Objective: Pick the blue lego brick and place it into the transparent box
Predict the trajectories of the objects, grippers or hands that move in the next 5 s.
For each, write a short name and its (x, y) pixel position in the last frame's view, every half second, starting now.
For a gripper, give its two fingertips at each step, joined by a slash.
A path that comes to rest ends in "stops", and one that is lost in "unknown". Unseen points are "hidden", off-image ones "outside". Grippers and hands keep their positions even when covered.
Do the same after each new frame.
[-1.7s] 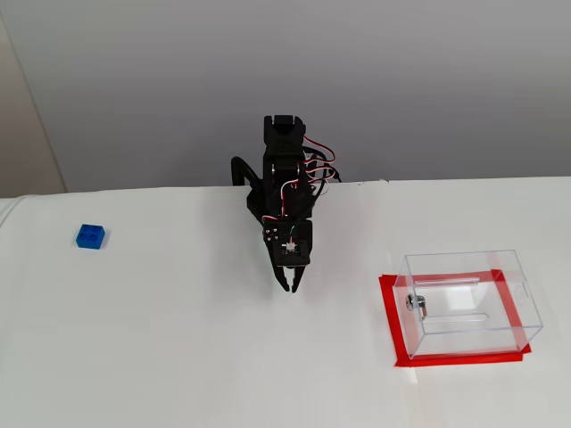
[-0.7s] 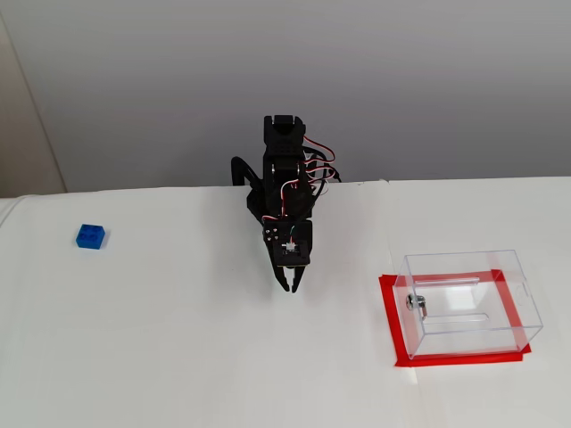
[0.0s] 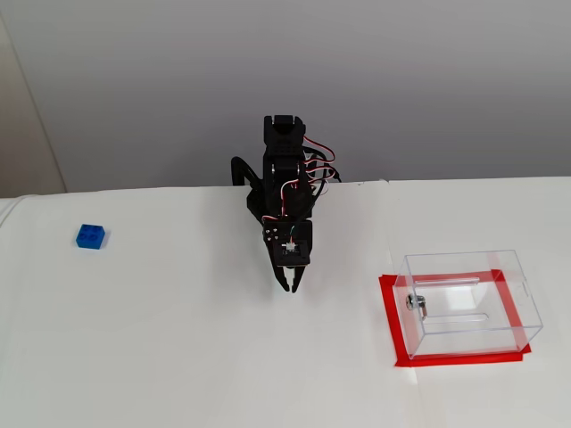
black gripper: (287, 291)/(294, 292) (287, 291)/(294, 292) (287, 291)/(294, 292) (287, 291)/(294, 292) (287, 291)/(294, 292) (287, 291)/(294, 292) (287, 291)/(294, 292) (287, 291)/(294, 292) (287, 291)/(294, 292) (284, 285)/(291, 286) (280, 277)/(287, 278)

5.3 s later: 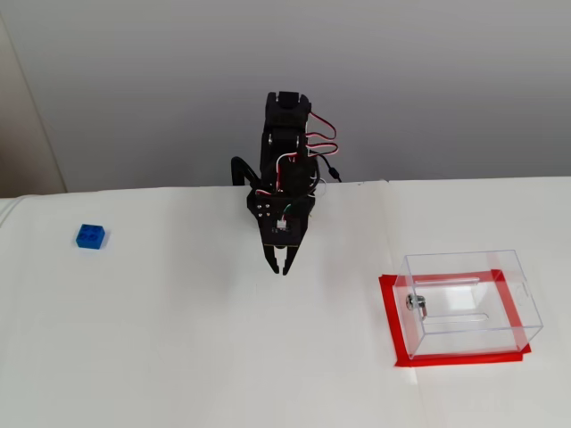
black gripper: (277, 273)/(285, 274) (220, 268)/(224, 267) (163, 264)/(163, 260) (115, 258)/(112, 251) (99, 247)/(100, 229) (79, 253)/(82, 220) (71, 252)/(76, 217) (78, 259)/(82, 223) (85, 262)/(86, 226) (91, 262)/(89, 229) (96, 261)/(90, 239)

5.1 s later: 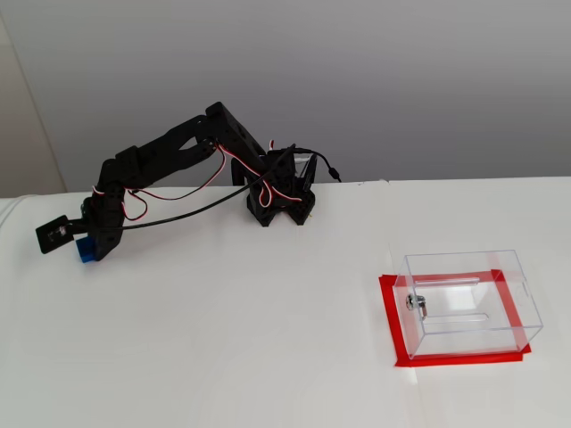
blue lego brick: (89, 249) (89, 249) (81, 243) (56, 207) (83, 179) (171, 203) (260, 226) (367, 247) (434, 246) (470, 263) (472, 277)
black gripper: (96, 260)/(90, 241) (96, 260)/(90, 241) (88, 255)/(82, 235) (63, 221)/(59, 199) (88, 195)/(86, 172) (166, 215)/(181, 203) (245, 236)/(276, 234) (350, 260)/(378, 242) (421, 262)/(439, 236) (459, 278)/(471, 254) (461, 285)/(477, 259)

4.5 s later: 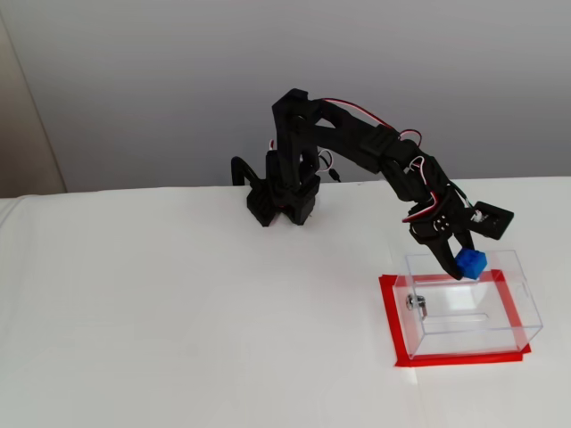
blue lego brick: (470, 263) (472, 277) (474, 292) (476, 300) stops
black gripper: (459, 278)/(471, 254) (461, 285)/(477, 259) (464, 292)/(482, 264) (453, 292)/(471, 268) (422, 283)/(436, 268) (391, 273)/(400, 268) (360, 274)/(367, 274) (328, 283)/(336, 283) (297, 292)/(304, 292) (294, 290)/(301, 291) (292, 289)/(298, 290)

